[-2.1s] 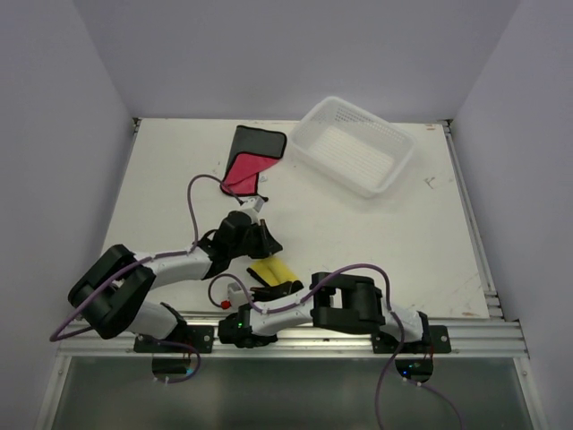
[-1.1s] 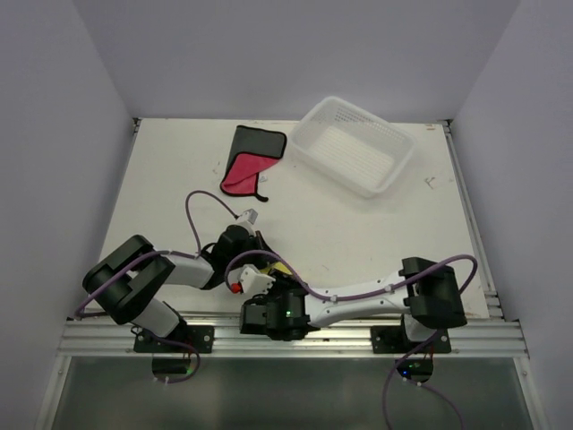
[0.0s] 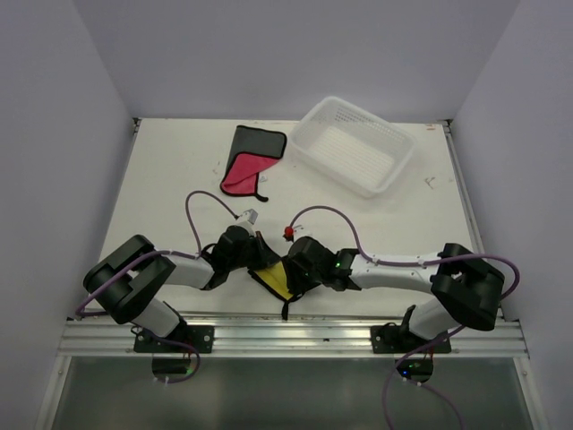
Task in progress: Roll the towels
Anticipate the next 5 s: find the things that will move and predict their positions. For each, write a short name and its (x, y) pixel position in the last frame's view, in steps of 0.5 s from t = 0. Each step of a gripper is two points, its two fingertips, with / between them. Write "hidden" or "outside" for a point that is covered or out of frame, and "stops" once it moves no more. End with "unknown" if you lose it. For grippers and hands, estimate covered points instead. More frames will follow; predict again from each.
yellow towel with black trim: (276, 279) (276, 279) (271, 272) (271, 264) (270, 272) (264, 277) (261, 280) (257, 282) (257, 283) (264, 276) (268, 273)
robot's left gripper: (280, 257)/(280, 257) (279, 257)/(279, 257) (275, 241)/(277, 240) (270, 232)/(273, 231) (259, 248)/(262, 247) (261, 235)/(264, 234) (262, 238)/(265, 238) (262, 249)/(265, 248) (254, 252)/(257, 251) (256, 247)/(260, 246) (271, 248)/(273, 248)
robot's right gripper: (289, 286)/(301, 280) (291, 286)/(293, 285) (286, 278)/(288, 278) (286, 273)/(288, 272) (291, 278)/(293, 277) (280, 287)/(281, 286) (275, 288)/(276, 287) (269, 290)/(270, 288) (270, 288)/(270, 287) (280, 279)/(281, 278) (283, 278)/(283, 277)

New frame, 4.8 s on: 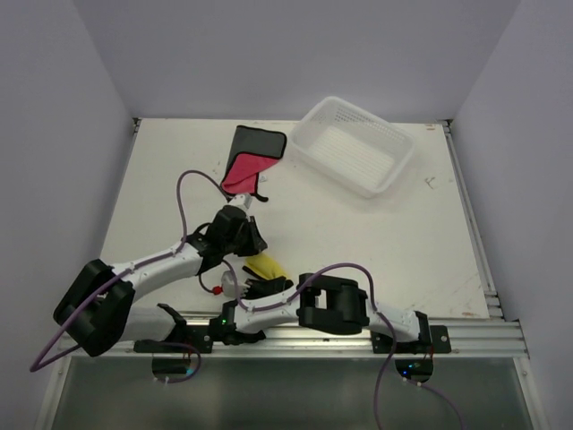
robot's left gripper: (263, 245)/(266, 245) (269, 254)/(271, 254) (270, 259)/(271, 259) (275, 258)/(275, 258) (276, 257)/(276, 257) (276, 257)/(276, 257) (274, 258)/(274, 258) (274, 258)/(274, 258) (271, 248)/(271, 248) (274, 234)/(275, 234) (272, 243)/(272, 243)
robot's right gripper: (282, 278)/(282, 277) (283, 278)/(284, 277) (284, 278)/(284, 277) (288, 284)/(293, 276) (294, 291)/(305, 277) (286, 289)/(303, 275) (294, 269)/(309, 261) (294, 278)/(295, 278) (294, 278)/(294, 278) (291, 272)/(291, 272) (285, 279)/(285, 279)

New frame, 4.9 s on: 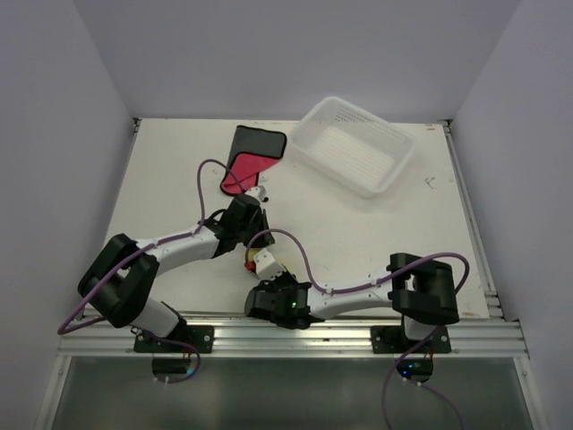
yellow towel with black trim: (270, 271) (265, 278) (265, 278) (268, 279) (270, 279) (272, 282) (272, 282) (269, 283) (271, 278) (280, 264) (297, 192)
robot's left gripper: (273, 240)/(273, 240) (269, 245)/(269, 245) (257, 247)/(257, 246) (260, 262)/(260, 262) (263, 269)/(263, 269) (264, 271)/(264, 271) (264, 272)/(264, 272) (263, 272)/(263, 272) (259, 264)/(259, 264) (236, 210)/(237, 210) (222, 203)/(223, 203)
robot's right gripper: (286, 276)/(286, 276) (281, 285)/(281, 285) (281, 285)/(281, 285) (283, 285)/(283, 285) (284, 286)/(284, 286) (284, 273)/(302, 261) (277, 280)/(293, 273) (269, 287)/(279, 282) (270, 289)/(270, 289) (290, 268)/(290, 268) (296, 194)/(296, 194)

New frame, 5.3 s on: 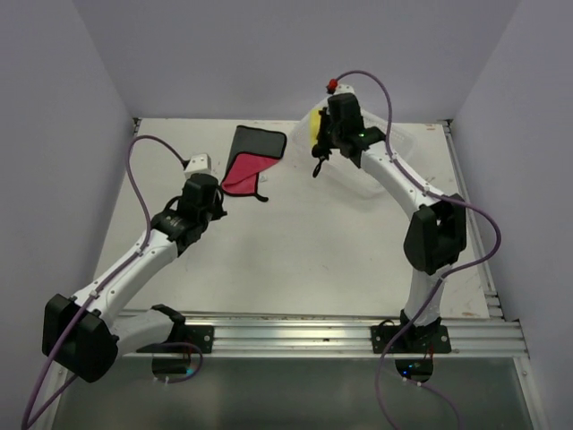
yellow towel with black trim: (318, 132) (346, 150) (364, 163) (365, 164) (367, 167) (367, 167) (367, 167) (367, 167) (367, 167) hidden (367, 167)
red and dark grey towel: (252, 160) (252, 160) (252, 160) (252, 160) (252, 160) (252, 160) (252, 160) (252, 161) (254, 172) (269, 230) (269, 260)
robot's left gripper: (216, 203)/(217, 202) (218, 204)/(219, 204) (221, 205)/(222, 205) (222, 209)/(223, 209) (222, 209)/(225, 209) (232, 199)/(238, 198) (252, 195)/(262, 194) (255, 194)/(261, 193) (246, 206)/(246, 206) (243, 159)/(243, 159) (229, 232)/(229, 232)
robot's right gripper: (321, 138)/(322, 138) (349, 153)/(349, 153) (366, 172)/(366, 172) (365, 172)/(375, 175) (364, 154)/(381, 160) (364, 146)/(380, 150) (354, 140)/(372, 143) (353, 145)/(370, 148) (350, 148)/(368, 151) (327, 179)/(344, 178) (318, 214)/(327, 212)

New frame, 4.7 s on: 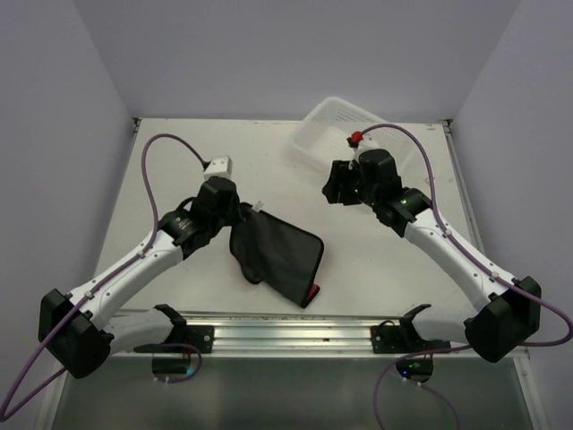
red and dark grey towel: (275, 254) (265, 264) (266, 264) (266, 263) (267, 262) (270, 257) (273, 251) (274, 255) (273, 264) (273, 251) (271, 251)
robot's left gripper: (238, 207)/(238, 207) (228, 236)/(228, 236) (229, 241)/(229, 241) (231, 239)/(231, 239) (229, 237)/(229, 237) (224, 222)/(224, 222) (222, 230)/(222, 230) (219, 236)/(219, 236) (216, 229)/(216, 229) (226, 214)/(226, 214) (226, 217)/(226, 217)
robot's right gripper: (325, 189)/(340, 188) (313, 234)/(322, 231) (304, 253)/(314, 250) (300, 243)/(307, 241) (307, 237)/(307, 237) (317, 211)/(317, 211) (331, 234)/(331, 234) (334, 247)/(334, 247) (326, 234)/(326, 234) (318, 208)/(318, 208) (311, 209)/(311, 209)

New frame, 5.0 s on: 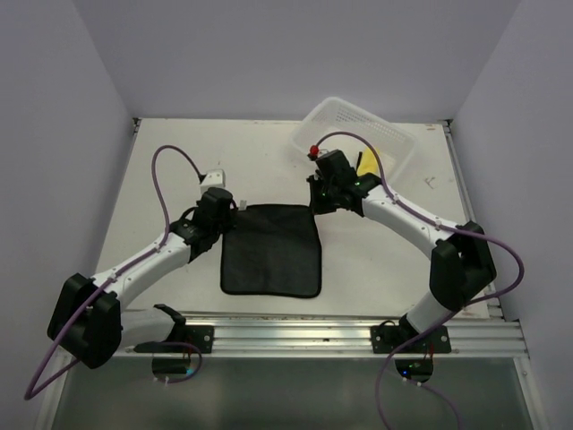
red and dark grey towel: (271, 251) (272, 255) (273, 261) (275, 269) (275, 271) (275, 272) (275, 274) (276, 276) stops
robot's left gripper: (226, 217)/(226, 217) (228, 227)/(228, 227) (225, 232)/(225, 232) (222, 242)/(222, 242) (219, 243)/(219, 243) (218, 241)/(218, 241) (219, 251)/(219, 251) (222, 256)/(222, 256) (225, 258)/(225, 258) (228, 259)/(228, 259) (225, 256)/(230, 255)
robot's right gripper: (311, 209)/(311, 209) (316, 217)/(316, 217) (315, 234)/(315, 234) (321, 242)/(321, 242) (320, 245)/(320, 245) (322, 255)/(322, 255) (322, 265)/(322, 265) (321, 280)/(321, 280) (323, 288)/(323, 288) (323, 293)/(323, 293) (323, 299)/(323, 299)

